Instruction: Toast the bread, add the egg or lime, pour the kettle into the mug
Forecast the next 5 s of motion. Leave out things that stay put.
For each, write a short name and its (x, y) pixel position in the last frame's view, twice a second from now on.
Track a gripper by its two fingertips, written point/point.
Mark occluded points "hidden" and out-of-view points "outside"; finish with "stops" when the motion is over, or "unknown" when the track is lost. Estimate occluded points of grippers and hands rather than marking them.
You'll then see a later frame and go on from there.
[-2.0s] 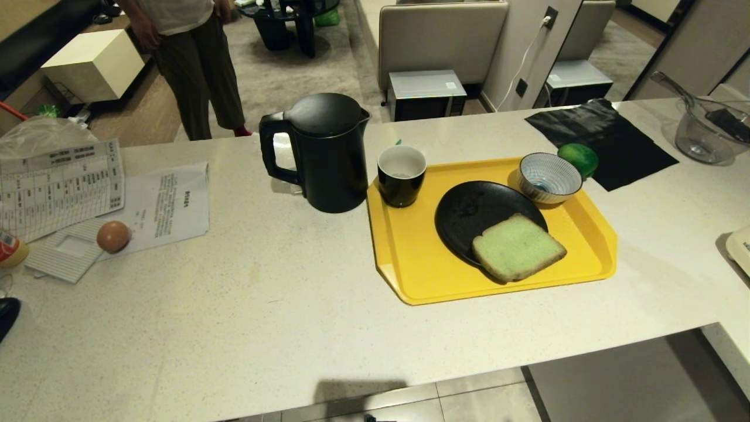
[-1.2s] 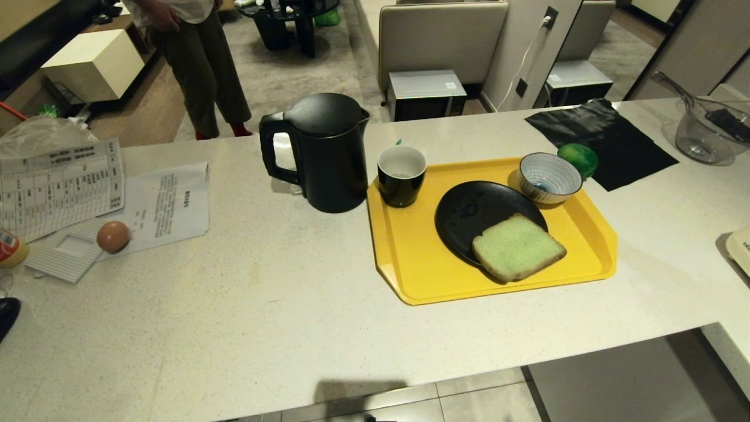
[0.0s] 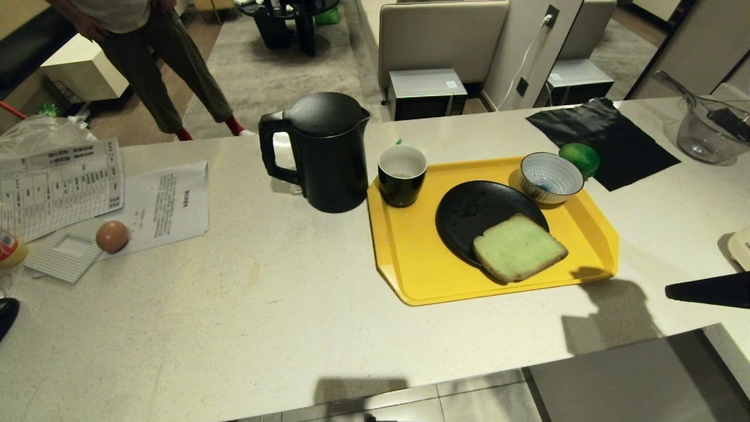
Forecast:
robot's right gripper: (674, 294)/(675, 294) (632, 325)/(634, 326) (580, 284)/(605, 306) (552, 268)/(580, 304) (542, 255)/(571, 296) (520, 244)/(551, 283) (519, 246)/(555, 280) stops

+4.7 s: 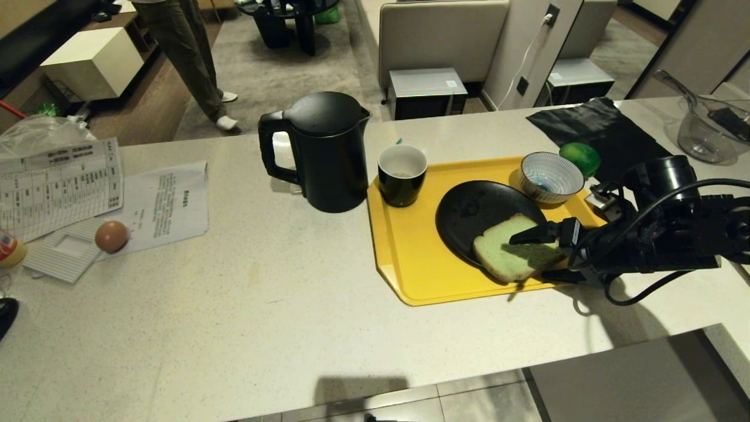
slice of green bread: (519, 249) (519, 249) (516, 246) (514, 244) (523, 234) (541, 215) (584, 186) (644, 156) (686, 139) (728, 122) hidden
robot's right gripper: (514, 245)/(549, 278) (519, 252)/(547, 278) (532, 264)/(533, 265) (534, 263)/(535, 264) (542, 250)/(543, 251) (561, 226)/(562, 227) (602, 197)/(603, 199) (678, 171)/(679, 172) outside outside outside

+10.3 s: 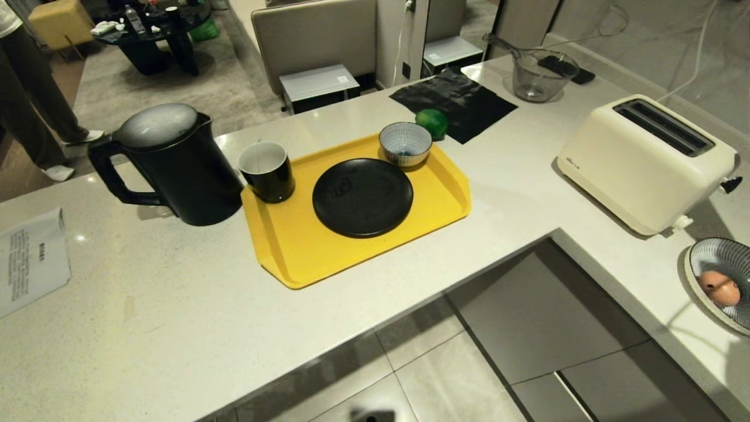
slice of green bread: hidden hidden (743, 96) (733, 88) (717, 85) (704, 90) (698, 95) (694, 97) (693, 94) (692, 99) (684, 103)
robot's right gripper: outside outside outside outside outside (737, 118)/(739, 118) (709, 132)/(711, 132) (709, 123)/(710, 123) stops

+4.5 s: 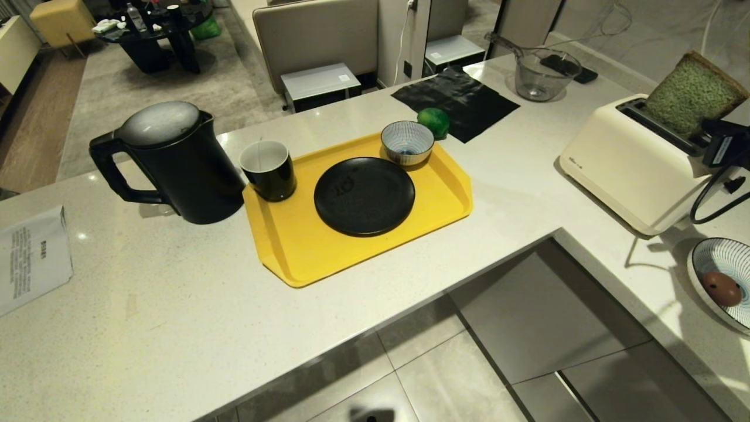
slice of green bread: (693, 98) (684, 102) (676, 106) stops
robot's right gripper: (708, 124)/(709, 124) (706, 127)/(707, 127) (695, 129)/(723, 125) (705, 122)/outside outside outside outside outside outside outside (749, 177)/outside

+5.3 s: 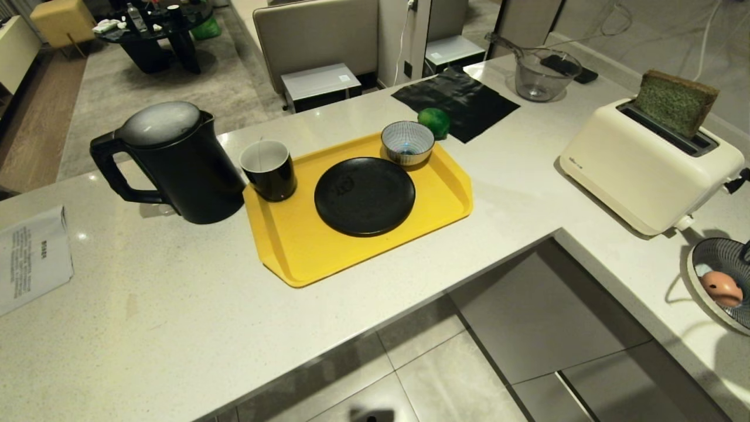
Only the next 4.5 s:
slice of green bread: (673, 108) (670, 113) (666, 118) (662, 123) stops
black toaster lever: (734, 185) (726, 190) (718, 195) (710, 199) (706, 202) stops
robot's right gripper: (747, 174)/(748, 174) (738, 182)/(739, 183) (722, 196)/(722, 196) (706, 197)/(706, 197) (696, 202)/(697, 202) stops

